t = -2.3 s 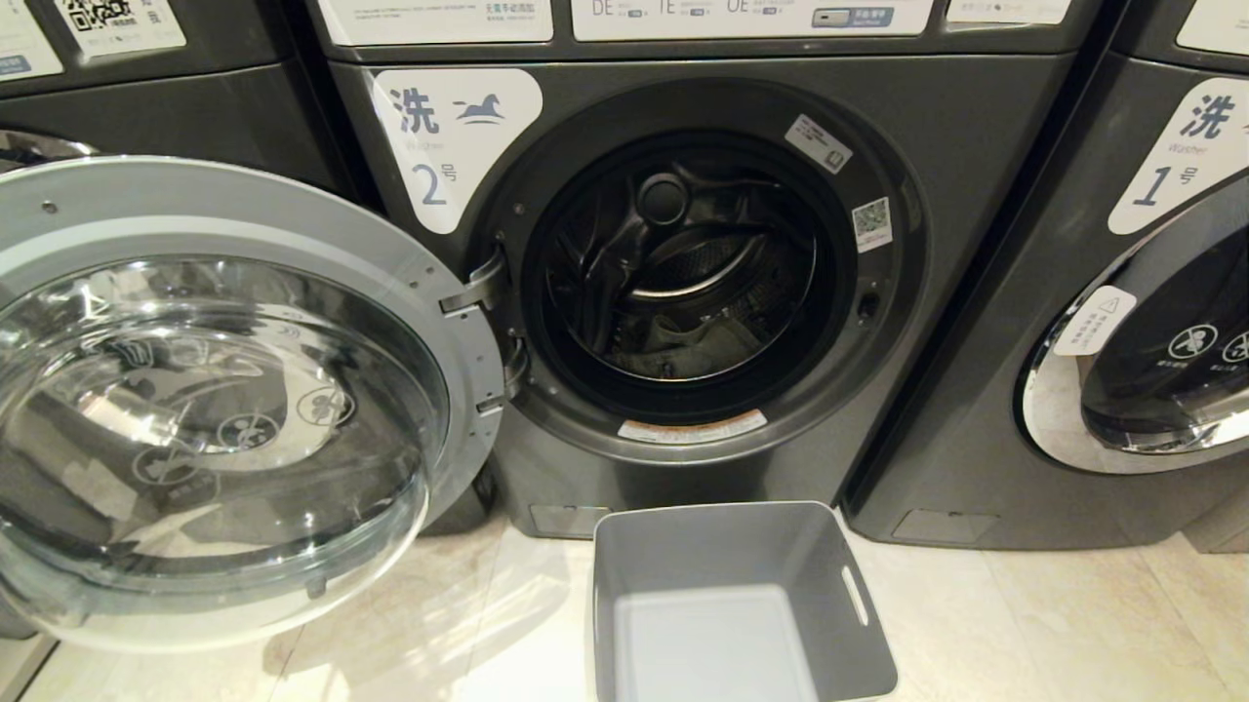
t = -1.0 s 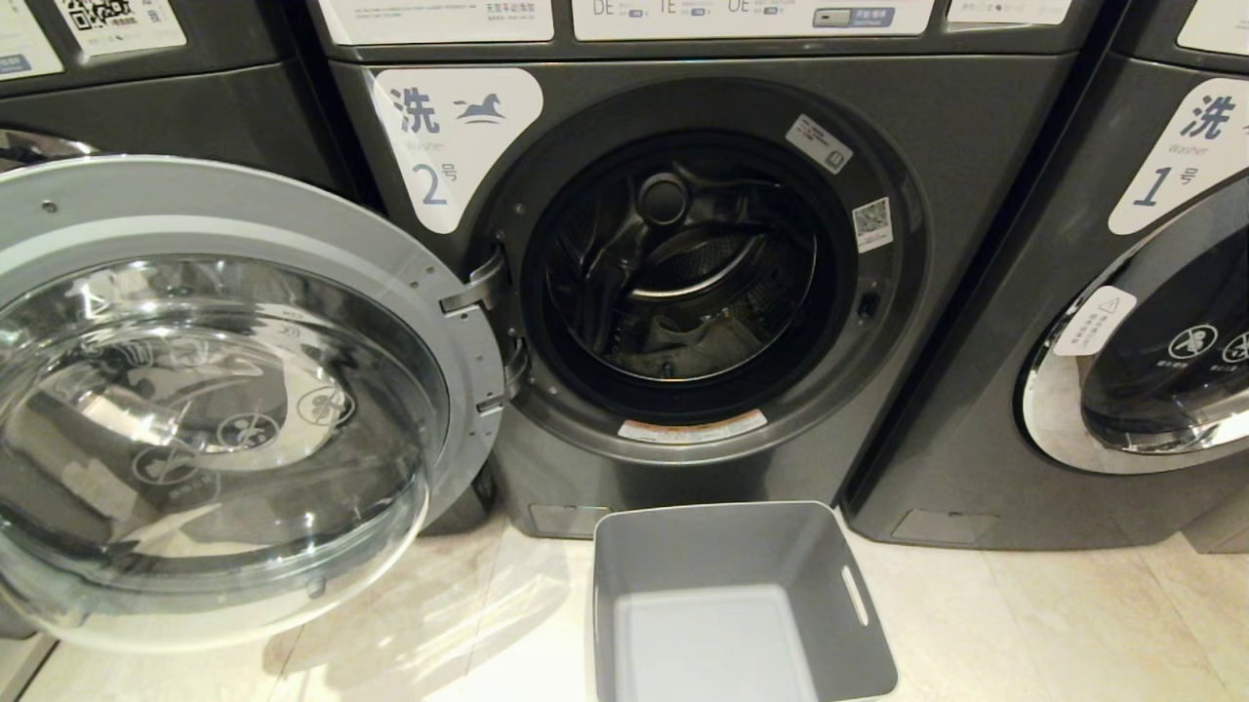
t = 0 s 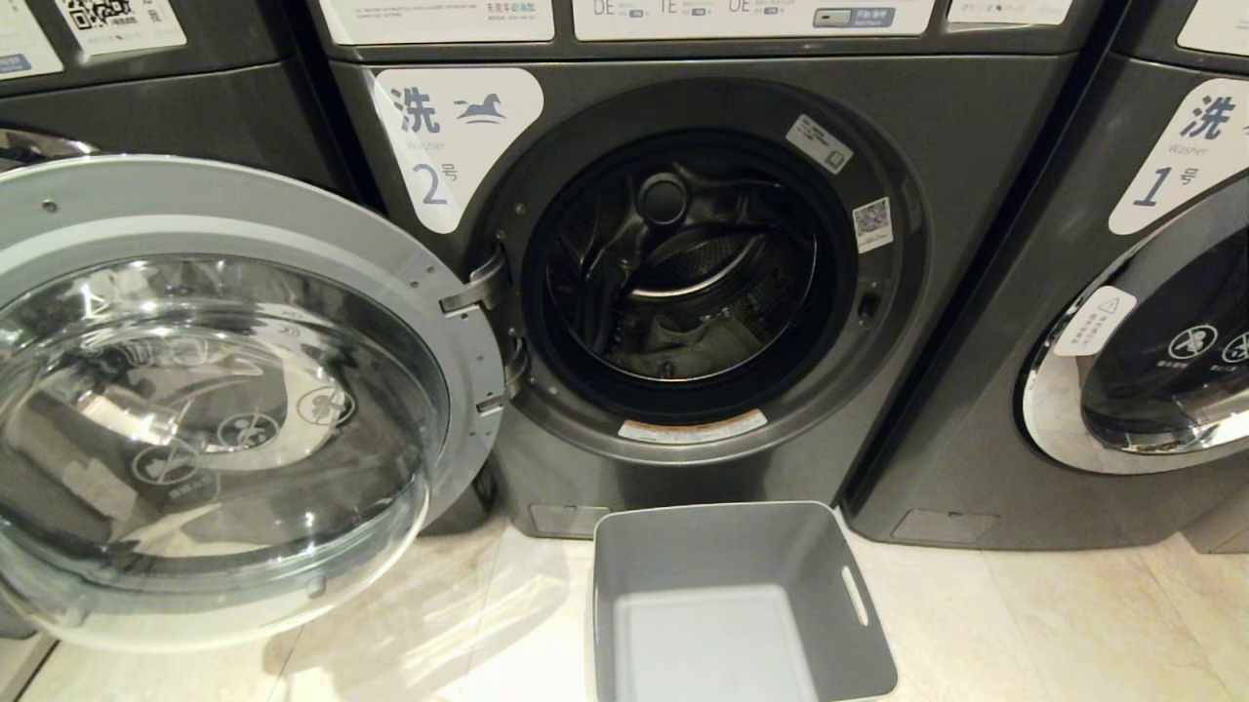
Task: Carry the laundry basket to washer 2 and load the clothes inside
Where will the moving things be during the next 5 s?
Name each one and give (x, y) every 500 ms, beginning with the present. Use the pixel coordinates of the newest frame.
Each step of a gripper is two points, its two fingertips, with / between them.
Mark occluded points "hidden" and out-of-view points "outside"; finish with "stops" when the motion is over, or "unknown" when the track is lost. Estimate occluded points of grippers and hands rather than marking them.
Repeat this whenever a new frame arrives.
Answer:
round glass washer door: (219, 400) (219, 403) (219, 407) (219, 412) (219, 418) (219, 425) (221, 431) (225, 438) (230, 444) (235, 442) (239, 434)

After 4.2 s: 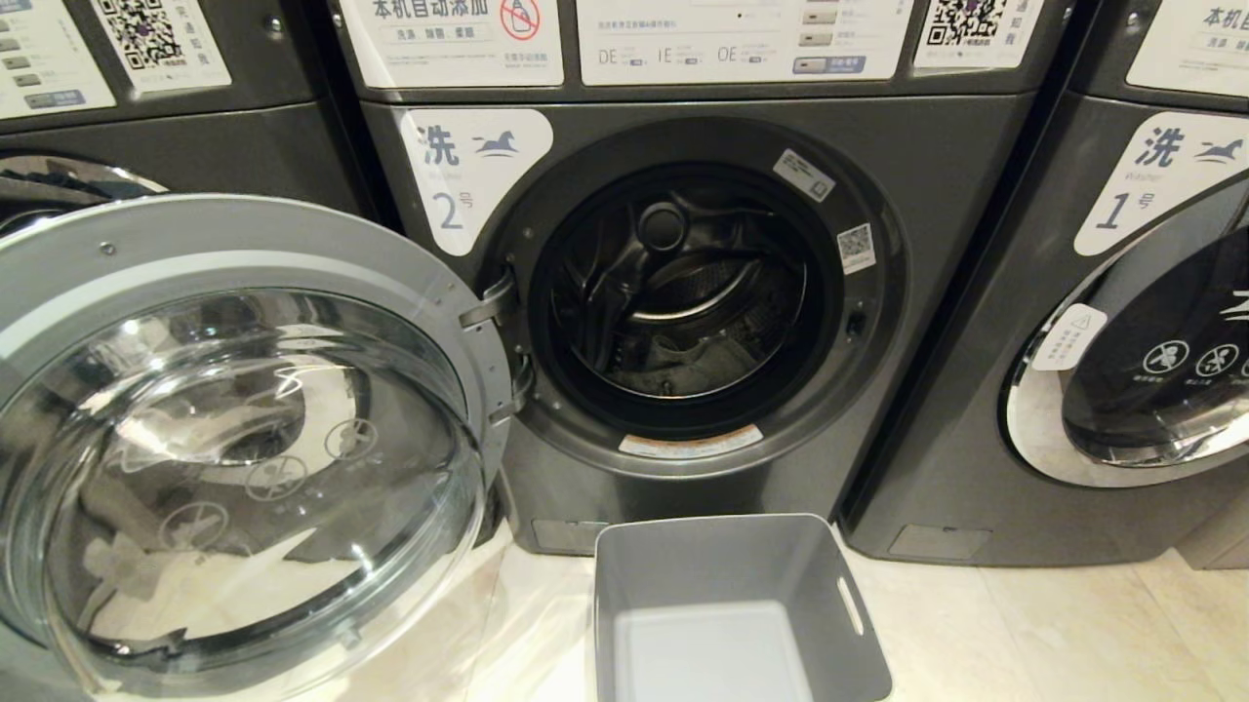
round glass washer door: (232, 447) (236, 439) (241, 431) (244, 425) (244, 421) (243, 433) (241, 444) (240, 455) (250, 472) (275, 489) (298, 494)
robot's left gripper: outside outside outside outside outside (3, 279)/(7, 277) (25, 298)/(29, 297) (29, 306)/(32, 304) (52, 310)/(55, 308) (97, 325)/(101, 323) (173, 340)/(176, 338)

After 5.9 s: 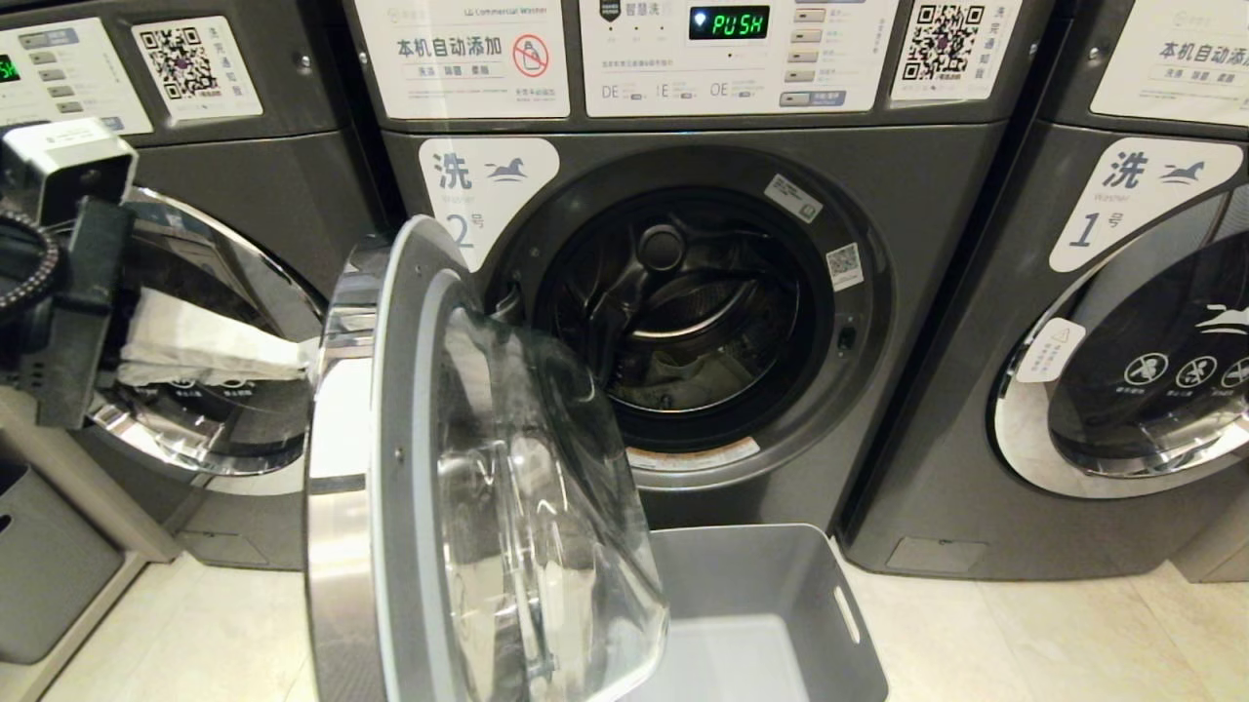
round glass washer door: (468, 491) (564, 480) (644, 463) (686, 439) (696, 423) (701, 411) (702, 406) (707, 397) (708, 395) (709, 391) (709, 375)
robot's left gripper: (311, 358)/(313, 355) (413, 346)/(415, 343) (505, 345)/(508, 343) (524, 328)/(527, 326) (554, 327)/(557, 325) (570, 317)/(573, 315) (606, 288)/(608, 287) (638, 293)/(641, 292) (626, 301)/(629, 300) (587, 281)/(590, 279) (549, 264)/(552, 263)
robot's right gripper: outside outside outside outside outside outside (1170, 664)/(1165, 659) (1017, 591)/(1017, 589) (927, 514)/(929, 512) (890, 511)/(892, 510) (854, 488)/(856, 487)

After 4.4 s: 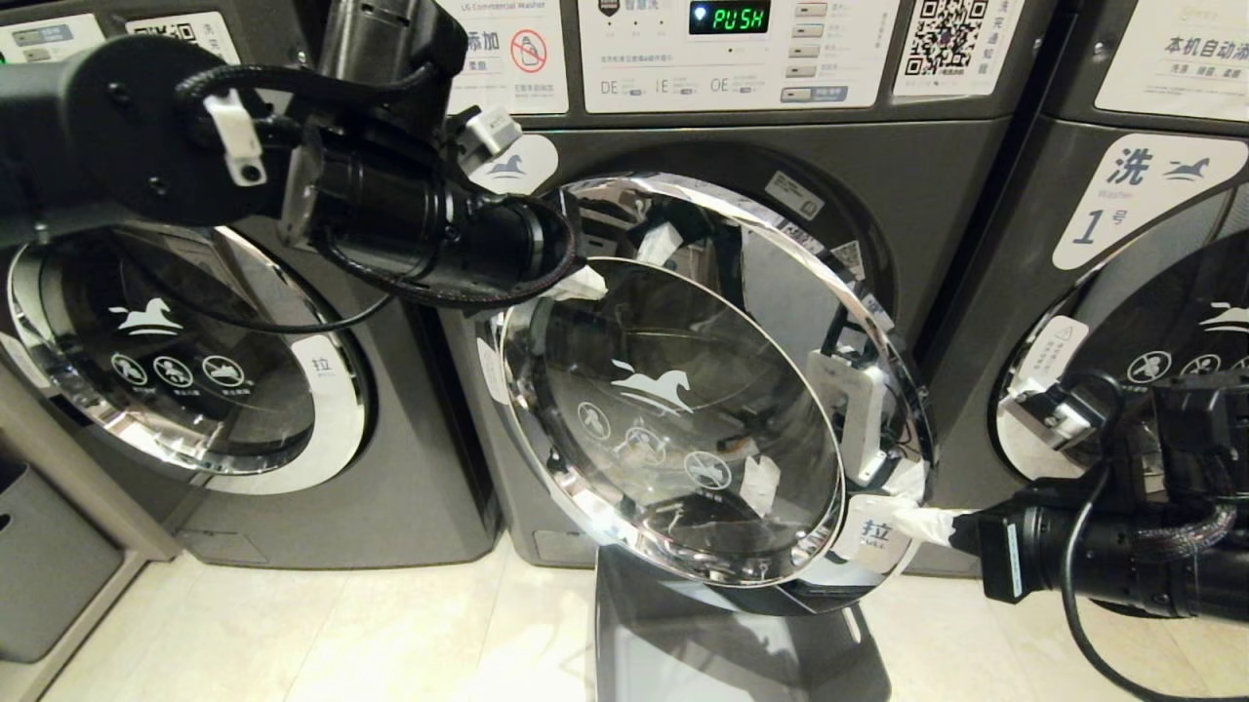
round glass washer door: (708, 394) (709, 379) (710, 363) (709, 349) (703, 336) (698, 326) (694, 322) stops
robot's left gripper: (594, 286)/(597, 284) (556, 268)/(559, 266) (517, 248)/(520, 247) (465, 285)/(468, 283) (411, 309)/(415, 307) (402, 305)/(405, 303) (394, 302)/(398, 300) (379, 308)/(382, 306) (343, 325)/(346, 323) (327, 323)/(331, 320) (304, 322)/(307, 320)
robot's right gripper: (896, 510)/(899, 510) (859, 489)/(862, 489) (850, 456)/(853, 455) (848, 415)/(851, 415) (847, 390)/(850, 390) (866, 392)/(869, 392) (875, 355)/(878, 355) (875, 352)/(878, 352) stops

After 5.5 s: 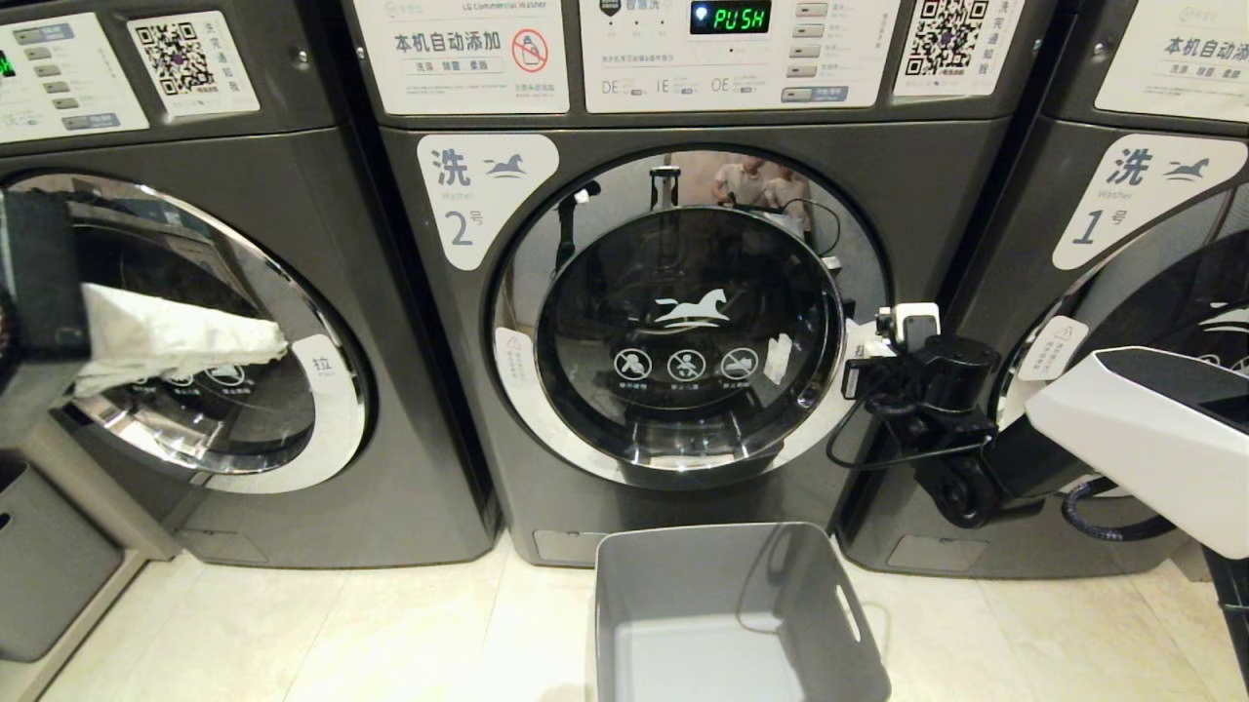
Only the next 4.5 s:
robot's left gripper: (285, 331)/(289, 329) (255, 338)/(258, 335) (237, 345)/(240, 342) (229, 347)/(232, 345) (218, 341)/(221, 338) (216, 334)/(219, 332) (232, 345)/(236, 343) (168, 368)/(172, 366) (151, 386)/(155, 385) (155, 405)/(159, 404)
robot's right gripper: (871, 343)/(874, 343) (869, 342)/(872, 342) (869, 341)/(872, 341) (879, 344)/(882, 344) (895, 347)/(899, 347) (916, 349)/(920, 349) (966, 370)/(970, 370) (1029, 374)/(1033, 373) (974, 341)/(978, 342) (922, 340)/(925, 340)

